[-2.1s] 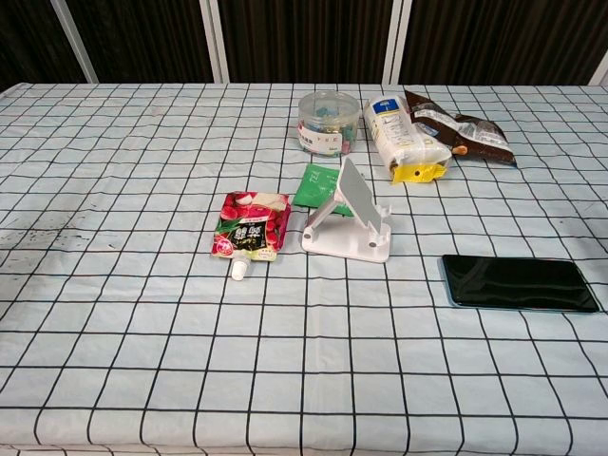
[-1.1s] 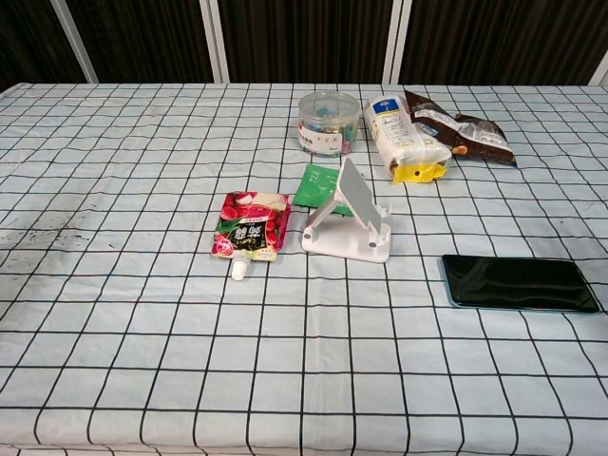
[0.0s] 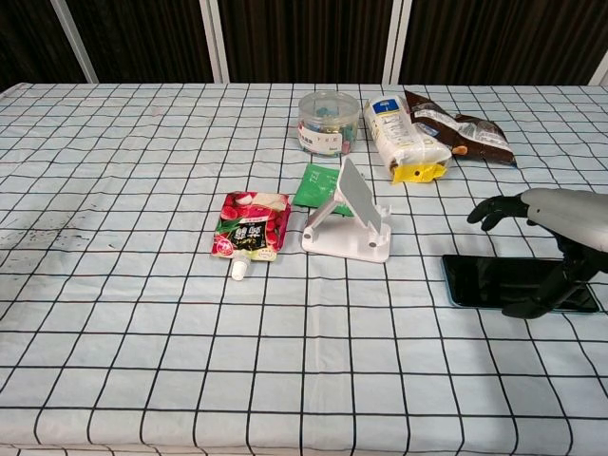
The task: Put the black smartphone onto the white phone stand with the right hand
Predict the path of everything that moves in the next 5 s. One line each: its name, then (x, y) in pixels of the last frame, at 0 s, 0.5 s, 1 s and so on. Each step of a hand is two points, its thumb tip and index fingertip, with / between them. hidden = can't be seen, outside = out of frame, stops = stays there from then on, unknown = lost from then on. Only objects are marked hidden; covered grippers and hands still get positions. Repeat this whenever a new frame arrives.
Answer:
black smartphone: (519, 283) (519, 283) (519, 283) (518, 282) (517, 281) (517, 281) (517, 281) (519, 281) (522, 267) (503, 216) (469, 153)
right robot hand: (503, 311)/(468, 220) (527, 314)/(501, 247) (527, 314)/(508, 254) (523, 309)/(507, 254) (521, 309)/(506, 255) (520, 310)/(504, 256) (519, 313)/(503, 257) (520, 313)/(505, 256) (524, 297)/(509, 241) (503, 245)/(492, 197) (465, 179)/(459, 142)

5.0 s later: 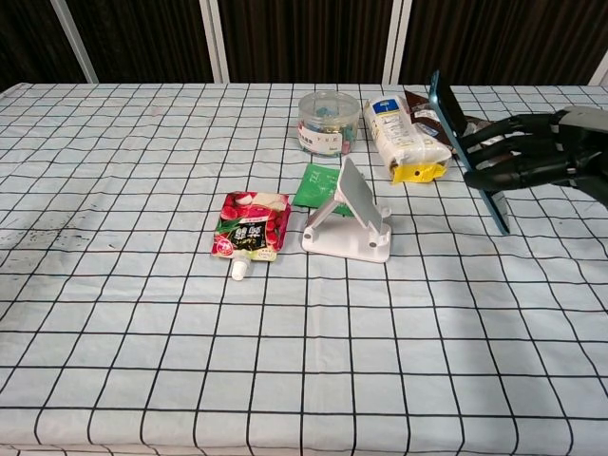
black smartphone: (469, 153) (418, 139) (384, 143) (382, 140) (375, 150) (371, 157) (370, 163) (369, 168) (367, 173) stops
right robot hand: (465, 179)/(459, 142) (411, 167)/(410, 128) (374, 173)/(376, 133) (370, 166)/(375, 131) (363, 172)/(369, 140) (359, 179)/(365, 148) (357, 184)/(364, 153) (355, 190)/(363, 157) (354, 196)/(363, 161) (351, 200)/(366, 163) (353, 198)/(372, 159)

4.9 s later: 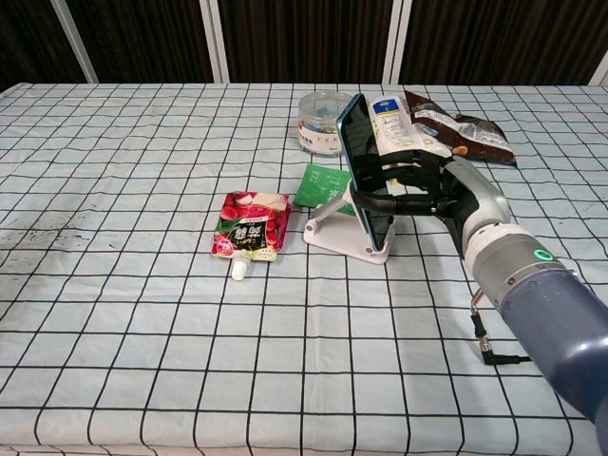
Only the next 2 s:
right robot hand: (353, 197)/(369, 161) (353, 201)/(384, 155) (372, 207)/(422, 138) (403, 200)/(448, 123) outside

